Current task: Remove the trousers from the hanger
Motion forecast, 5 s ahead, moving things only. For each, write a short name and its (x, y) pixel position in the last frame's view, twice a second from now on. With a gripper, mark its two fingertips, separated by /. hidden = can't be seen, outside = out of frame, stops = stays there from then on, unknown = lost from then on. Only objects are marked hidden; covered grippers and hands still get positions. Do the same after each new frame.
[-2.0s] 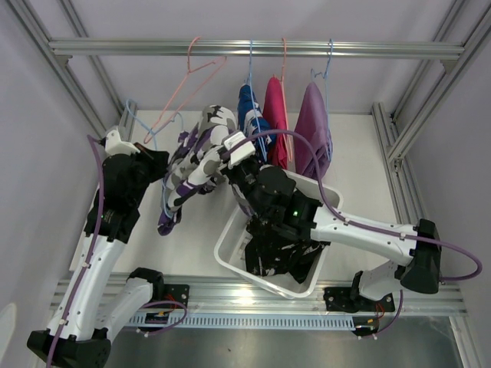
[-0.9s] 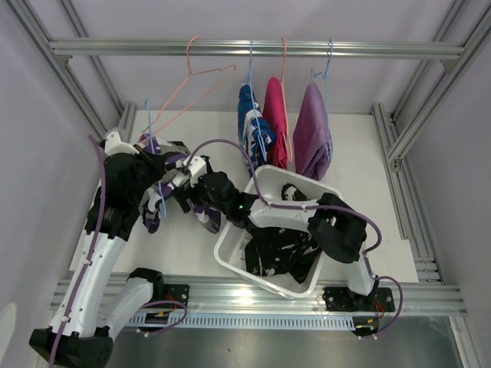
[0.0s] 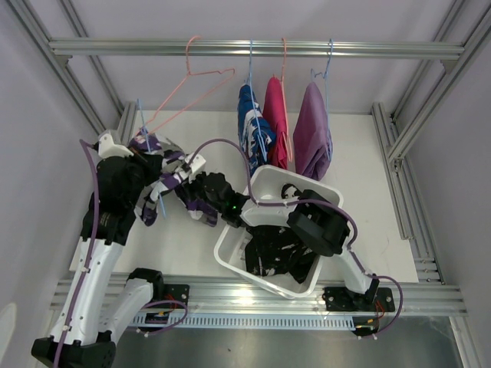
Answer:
purple camouflage trousers: (173, 178) (185, 171) (206, 163) (239, 176) (247, 186) (243, 190) (240, 195) (236, 200) (232, 204) (229, 209) (225, 214)
light blue wire hanger: (153, 159) (156, 156) (167, 151) stops
robot's left gripper: (160, 156)/(160, 156) (161, 153)/(161, 153) (168, 147)/(168, 147) (170, 148)/(170, 148) (171, 147)/(171, 147) (172, 147)/(172, 147) (171, 148)/(171, 148) (167, 147)/(167, 147) stops
robot's right gripper: (177, 180)/(180, 177) (188, 166)/(190, 164) (220, 152)/(222, 151) (288, 151)/(290, 150) (272, 195)/(285, 186) (276, 184)/(299, 171) (242, 185)/(266, 162) (208, 234)/(220, 202) (219, 237)/(228, 206) (235, 247)/(243, 220) (241, 229)/(242, 228)

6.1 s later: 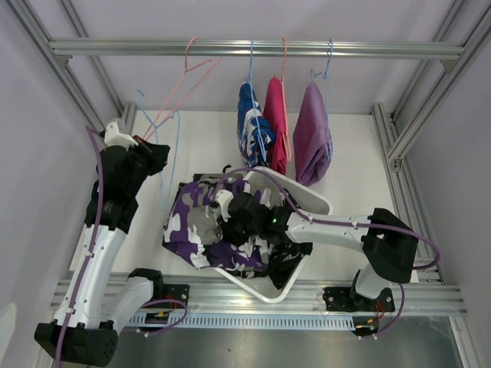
purple camouflage trousers: (217, 224) (219, 222) (222, 220) (224, 218) (226, 216) (228, 214) (231, 212) (233, 210) (235, 208) stops
light blue wire hanger: (164, 149) (161, 150) (158, 150) (155, 150) (152, 151) (149, 151) (146, 151) (143, 151) (140, 152) stops
pink wire hanger: (183, 89) (182, 89) (180, 89) (178, 89) (177, 89) (175, 89) (173, 89) (172, 90) stops
robot's left gripper: (167, 147)/(167, 147) (166, 146)/(166, 146) (149, 146)/(149, 146) (141, 146)/(141, 146) (140, 146)/(140, 146) (139, 146)/(139, 146) (140, 146)/(140, 146) (141, 146)/(141, 146) stops
robot's right gripper: (225, 240)/(226, 239) (232, 238)/(241, 227) (210, 239)/(221, 213) (196, 253)/(200, 222) (186, 266)/(184, 234) (187, 255)/(186, 224) (186, 228)/(186, 225) (189, 219)/(189, 218) (217, 177)/(218, 176) (259, 175)/(260, 174) (284, 182)/(285, 181)

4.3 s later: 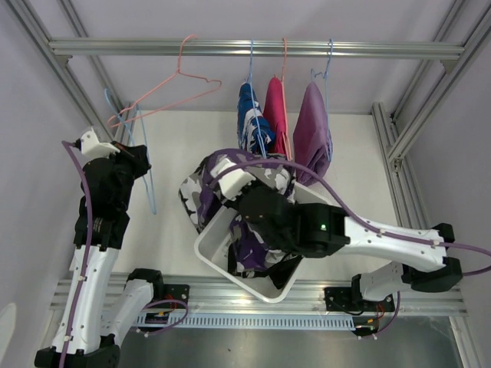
purple camouflage trousers: (236, 207) (237, 208) (238, 209) (239, 209) (240, 210) (241, 211) (242, 212) (243, 213) stops
robot's right gripper: (244, 176)/(244, 175) (275, 178)/(276, 177) (298, 178)/(299, 177) (289, 191)/(290, 191) (255, 220)/(256, 219) (237, 232)/(238, 232) (240, 236)/(260, 231) (270, 234)/(281, 232) (280, 228)/(290, 228) (293, 221)/(305, 221) (238, 214)/(257, 201)

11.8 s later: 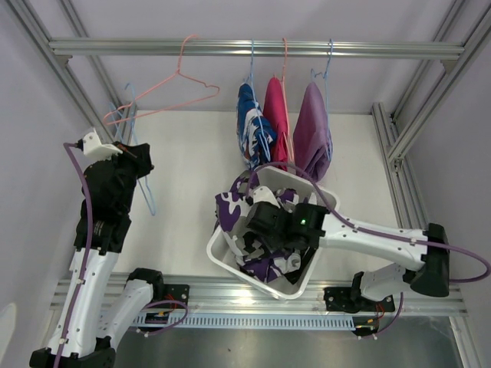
light blue wire hanger: (136, 150) (136, 150) (137, 151) (140, 151) (143, 151) (154, 158) (166, 173) (170, 201) (158, 203) (154, 166) (169, 112)
pink wire hanger: (166, 91) (166, 91) (166, 91) (167, 91) (168, 91) (178, 94) (192, 97) (206, 97) stops
robot's left gripper: (146, 144)/(146, 144) (147, 144)/(147, 144) (148, 144)/(148, 144) (148, 144)/(148, 144) (153, 145)/(153, 145) (168, 149)/(168, 149) (180, 172)/(180, 172) (191, 203)/(191, 203) (164, 202)/(164, 202) (173, 155)/(173, 155) (181, 110)/(181, 110)
robot's right gripper: (271, 239)/(283, 231) (261, 222)/(271, 215) (254, 219)/(264, 213) (253, 221)/(264, 217) (251, 225)/(265, 221) (261, 232)/(278, 224) (271, 231)/(288, 221) (276, 233)/(294, 223) (274, 235)/(291, 225) (274, 233)/(292, 223) (274, 227)/(293, 215)

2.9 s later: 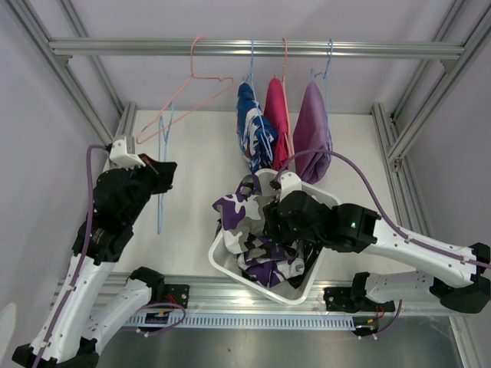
light blue wire hanger: (163, 165) (172, 197) (161, 208) (151, 178) (165, 124) (181, 104) (191, 99) (194, 100) (197, 102) (195, 90) (197, 86)
pink wire hanger: (186, 97) (206, 96) stops
robot's left gripper: (175, 163)/(175, 163) (190, 197)/(190, 197) (174, 205)/(174, 205) (166, 171)/(166, 171) (180, 120)/(180, 120) (194, 99)/(194, 99) (201, 101)/(201, 101) (202, 103)/(202, 103) (208, 101)/(208, 101) (208, 87)/(208, 87) (209, 86)/(209, 86)
robot's right gripper: (268, 230)/(285, 221) (276, 232)/(294, 222) (274, 235)/(292, 225) (273, 235)/(291, 224) (275, 228)/(293, 217) (274, 224)/(294, 213) (273, 226)/(292, 215) (273, 228)/(292, 217) (271, 228)/(290, 217) stops

